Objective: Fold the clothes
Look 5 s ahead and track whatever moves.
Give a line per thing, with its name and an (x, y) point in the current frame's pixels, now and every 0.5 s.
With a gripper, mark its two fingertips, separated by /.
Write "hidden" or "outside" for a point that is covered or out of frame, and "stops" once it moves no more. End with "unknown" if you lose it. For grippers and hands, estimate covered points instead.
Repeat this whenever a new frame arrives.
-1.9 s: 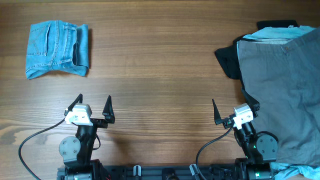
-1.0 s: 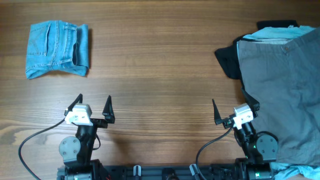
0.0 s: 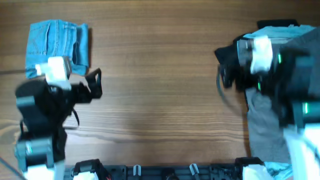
grey shorts: (286, 95) (286, 95) (282, 91) (233, 94) (201, 95) (190, 92) (163, 86) (143, 81) stops
robot's left gripper: (70, 72)/(99, 70) (87, 69)/(111, 66) (88, 70)/(111, 67) (53, 65)/(84, 62) (145, 55)/(164, 59) (163, 64)/(164, 65) (89, 59)/(100, 54) (92, 60)/(110, 54) (93, 66)/(111, 60) (92, 67)/(111, 60) (84, 84)/(105, 76)
robot's right gripper: (219, 65)/(245, 59) (237, 51)/(253, 55) (253, 59)/(253, 59) (128, 79)/(143, 67) (212, 29)/(235, 36) (202, 48)/(222, 54) (206, 42)/(229, 49) (195, 56)/(206, 58) (200, 61)/(200, 61) (206, 50)/(207, 50) (207, 65)/(207, 65)

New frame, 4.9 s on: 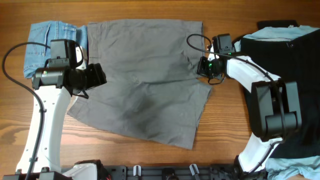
grey shorts: (143, 81) (144, 80) (144, 80) (151, 79) (158, 78) (159, 79) (159, 80) (160, 76) (160, 72) (163, 74) (169, 83)
robot's left gripper: (87, 83)/(105, 76) (75, 103)/(91, 93) (67, 115)/(78, 103) (70, 117)/(85, 98) (95, 120)/(104, 111) (100, 129)/(104, 122) (101, 136)/(106, 130) (102, 127)/(102, 127) (102, 125)/(102, 125) (73, 119)/(73, 119) (135, 110)/(135, 110)
robot's right gripper: (200, 70)/(201, 70) (209, 74)/(222, 80) (196, 112)/(198, 112) (218, 90)/(220, 92) (213, 98)/(224, 106) (212, 96)/(224, 104) (212, 95)/(224, 103) (217, 111)/(229, 124) (223, 126)/(223, 126) (246, 78)/(246, 78) (241, 70)/(241, 70)

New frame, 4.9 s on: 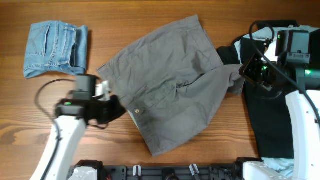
grey shorts: (170, 84) (160, 73) (155, 67) (155, 67) (155, 67) (155, 67) (156, 67) (158, 61) (156, 56) (154, 55) (154, 60)
robot's left gripper: (124, 110)/(124, 110) (124, 89)/(124, 89) (123, 105)/(128, 102) (114, 132)/(126, 122) (121, 131)/(127, 124) (124, 130)/(130, 122) (110, 135)/(110, 135) (84, 96)/(84, 96) (80, 68)/(86, 58) (90, 94)/(108, 82) (103, 94)/(103, 94)
robot's right gripper: (241, 70)/(241, 70) (240, 67)/(240, 67) (228, 68)/(228, 69) (228, 68)/(229, 69) (229, 68)/(229, 69) (229, 68)/(229, 68) (231, 77)/(232, 77) (225, 26)/(225, 26) (199, 14)/(211, 18) (203, 61)/(216, 65) (215, 86)/(216, 87)

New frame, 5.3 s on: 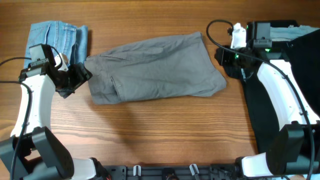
grey shorts: (157, 71) (155, 74) (152, 80) (140, 79) (163, 82) (169, 82) (170, 82) (172, 83) (172, 83) (166, 79) (166, 79)
robot's left gripper: (77, 87)/(91, 75) (91, 90)/(108, 80) (104, 94)/(104, 94) (131, 63)/(132, 63) (170, 75)/(189, 75) (134, 69)/(149, 66) (145, 96)/(152, 95) (142, 99)/(150, 98) (148, 115)/(150, 114) (118, 63)/(127, 56) (149, 116)/(151, 115)
robot's right gripper: (215, 54)/(218, 55) (183, 75)/(183, 75) (185, 79)/(186, 79) (193, 75)/(193, 75) (203, 79)/(204, 79) (182, 75)/(182, 75) (188, 82)/(188, 82) (192, 66)/(193, 66) (201, 61)/(201, 61) (184, 71)/(185, 71) (185, 73)/(186, 73)

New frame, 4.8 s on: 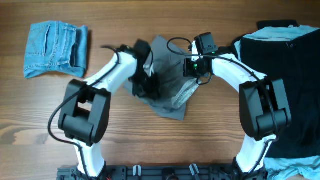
grey shorts: (165, 78) (168, 82) (153, 76) (117, 63) (81, 49) (58, 41) (57, 42) (56, 43) stops
robot's left gripper: (157, 98)/(160, 97) (135, 104)/(147, 96) (152, 108)/(165, 93) (155, 89)/(155, 88) (57, 6)/(57, 5) (41, 66)/(46, 48) (60, 62)/(67, 55) (52, 56)/(85, 58) (49, 61)/(84, 66) stops
robot's right gripper: (185, 73)/(186, 73) (188, 77)/(189, 77) (186, 86)/(186, 86) (187, 90)/(187, 90) (189, 68)/(191, 68) (189, 69)/(191, 69) (190, 69)/(191, 69) (222, 77)/(252, 67) (225, 102)/(254, 94) (217, 99)/(246, 89) (212, 99)/(238, 90)

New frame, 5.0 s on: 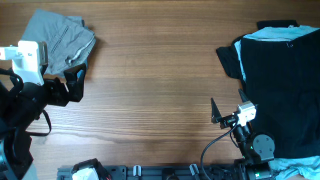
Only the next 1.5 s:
robot's left gripper: (49, 62)/(85, 66) (51, 62)/(86, 67) (75, 80)/(106, 88) (88, 93)/(114, 99)

